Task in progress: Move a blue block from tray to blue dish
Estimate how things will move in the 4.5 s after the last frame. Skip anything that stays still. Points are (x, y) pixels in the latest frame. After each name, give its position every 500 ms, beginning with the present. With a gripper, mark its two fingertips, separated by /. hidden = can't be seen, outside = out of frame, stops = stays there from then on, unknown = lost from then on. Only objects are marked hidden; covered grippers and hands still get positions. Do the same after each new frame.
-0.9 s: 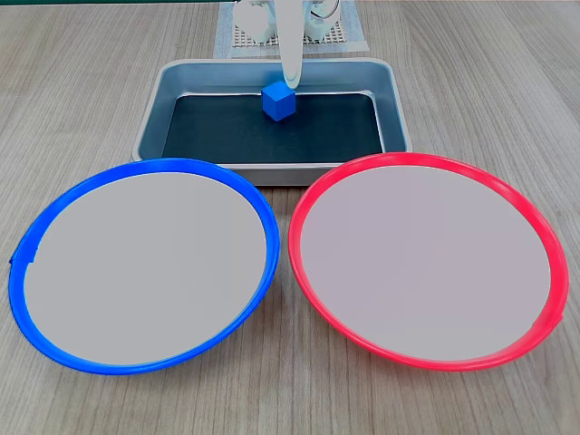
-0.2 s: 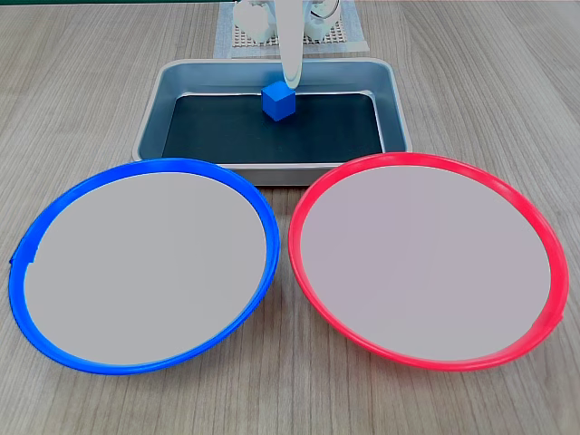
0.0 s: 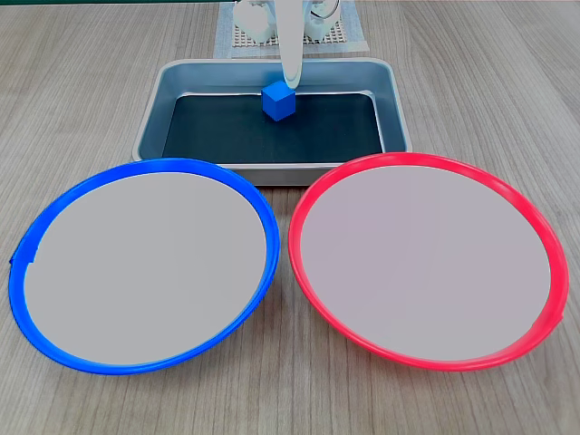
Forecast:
blue block: (278, 101) (278, 101) (278, 101) (242, 171) (206, 241) (173, 297) (155, 296) (138, 296) stops
white gripper: (293, 86)/(291, 81) (278, 71)/(276, 65) (291, 82)/(261, 66) (247, 151)/(231, 132) (203, 220)/(201, 198) (178, 259)/(187, 237) (228, 180)/(232, 164) (279, 101)/(276, 92) (289, 86)/(285, 79) (289, 87)/(285, 80)

